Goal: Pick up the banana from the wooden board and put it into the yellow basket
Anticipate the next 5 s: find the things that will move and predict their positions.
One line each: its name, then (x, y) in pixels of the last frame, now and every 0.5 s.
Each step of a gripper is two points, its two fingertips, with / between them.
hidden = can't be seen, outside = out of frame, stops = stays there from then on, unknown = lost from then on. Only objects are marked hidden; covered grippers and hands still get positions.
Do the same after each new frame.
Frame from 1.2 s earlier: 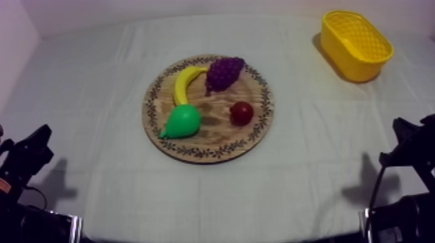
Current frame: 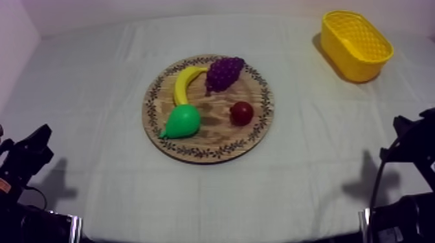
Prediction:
robot's right gripper: (397, 120)/(397, 119) (403, 86)/(403, 86) (386, 33)/(387, 34) outside (246, 20)/(247, 20) (201, 56)/(214, 54) (166, 67)/(211, 63) (157, 75)/(199, 71) (163, 78)/(200, 75) (170, 83)/(195, 80) (177, 78)/(190, 76)

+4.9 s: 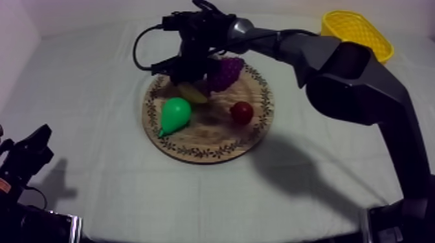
yellow banana: (188, 88) (209, 49) (285, 20) (328, 13) (350, 22) hidden hidden hidden hidden hidden hidden
robot's right gripper: (175, 82)/(188, 80) (193, 42)/(207, 41) outside/(281, 2) (330, 1)/(342, 5) (341, 6)/(357, 13) (347, 7)/(369, 17) (371, 22)/(386, 26) (400, 58)/(403, 58) (396, 113)/(396, 113) (393, 129)/(395, 129) (399, 124)/(400, 124)

